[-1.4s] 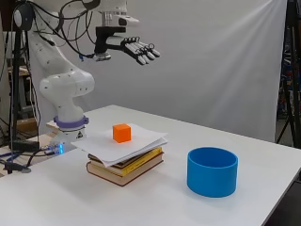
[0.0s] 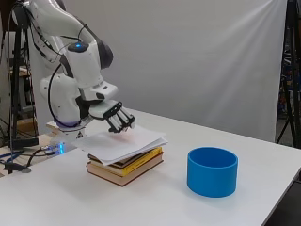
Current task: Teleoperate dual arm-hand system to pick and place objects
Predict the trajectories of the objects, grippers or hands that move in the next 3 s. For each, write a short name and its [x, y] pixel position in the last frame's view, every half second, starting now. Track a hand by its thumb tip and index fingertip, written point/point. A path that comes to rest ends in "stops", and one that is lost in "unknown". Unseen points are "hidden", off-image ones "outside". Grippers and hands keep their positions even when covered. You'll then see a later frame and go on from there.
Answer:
orange cube: hidden [190, 79] [196, 105] [207, 141] [214, 164] [216, 172] [216, 172]
five-fingered robot hand: [128, 124]/[133, 126] [178, 91]/[183, 93] [205, 105]/[212, 109] [219, 135]/[226, 140] [238, 121]/[238, 127] [223, 84]/[219, 88] [172, 66]/[167, 69]

